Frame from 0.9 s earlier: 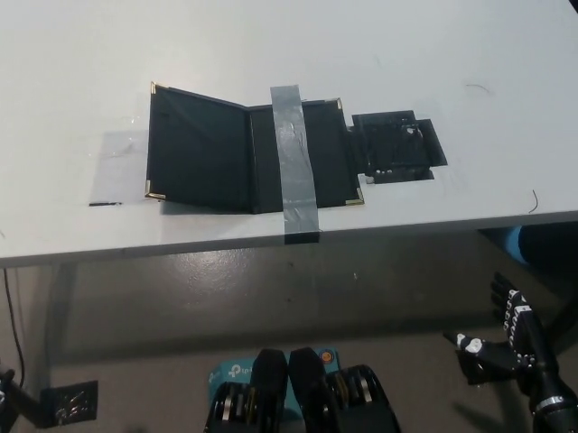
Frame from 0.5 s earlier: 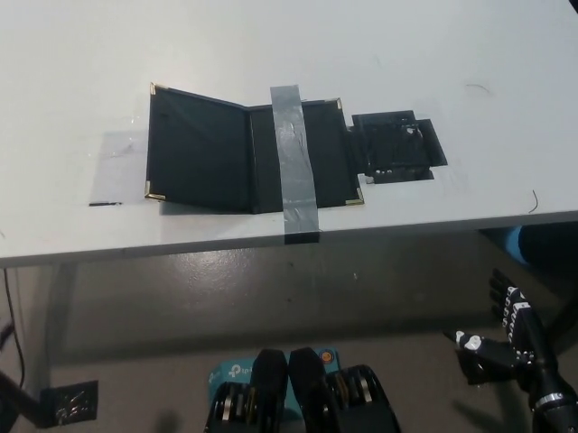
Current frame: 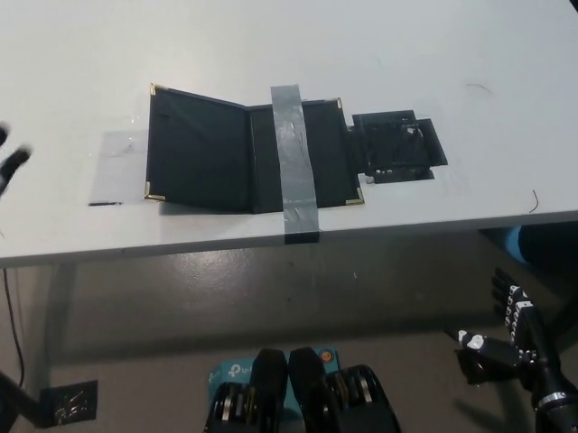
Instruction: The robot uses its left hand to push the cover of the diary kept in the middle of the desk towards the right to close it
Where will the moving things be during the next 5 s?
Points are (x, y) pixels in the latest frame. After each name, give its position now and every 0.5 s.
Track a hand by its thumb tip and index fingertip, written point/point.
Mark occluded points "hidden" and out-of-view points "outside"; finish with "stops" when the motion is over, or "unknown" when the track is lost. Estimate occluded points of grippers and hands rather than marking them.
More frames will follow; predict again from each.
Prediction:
left robot hand: (25, 152)/(4, 130) (38, 110)/(80, 103) (25, 78)/(100, 77) (0, 77)/(59, 64) (0, 110)/(52, 91) (24, 121)/(89, 117) (48, 137)/(111, 131) (19, 127)/(83, 118) (0, 131)/(34, 107) (0, 164)/(41, 142) (23, 175)/(84, 159)
right robot hand: (445, 330)/(498, 269) (449, 329)/(501, 268) (452, 328)/(503, 267) (452, 328)/(503, 265) (452, 325)/(503, 262) (452, 321)/(502, 257) (451, 317)/(502, 252) (451, 317)/(502, 252) (450, 316)/(502, 251) stops

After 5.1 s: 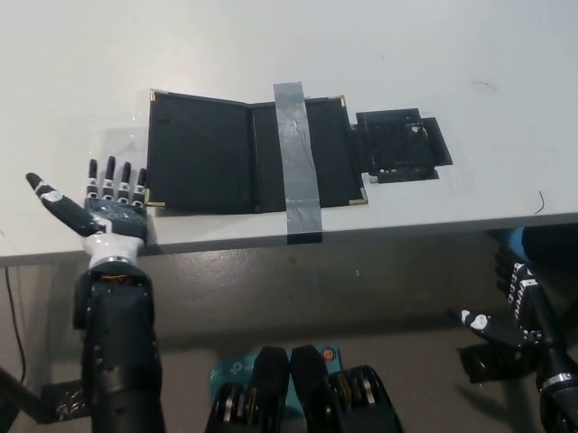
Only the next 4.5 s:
black diary with gold corners: (253, 154) (253, 152) (256, 147) (305, 152) stops
left robot hand: (29, 176)/(93, 161) (77, 175)/(138, 161) (126, 170)/(184, 161) (200, 129)/(242, 136) (294, 152)/(293, 137) (353, 168)/(324, 148) (308, 107)/(273, 90) (130, 47)/(115, 30) (11, 184)/(4, 146) (27, 285)/(8, 253)
right robot hand: (449, 311)/(502, 246) (448, 309)/(500, 243) (444, 307)/(495, 238) (443, 310)/(491, 240) (439, 312)/(487, 244) (436, 316)/(482, 247) (439, 320)/(484, 252) (446, 323)/(493, 256) (452, 320)/(501, 254) (449, 319)/(499, 254)

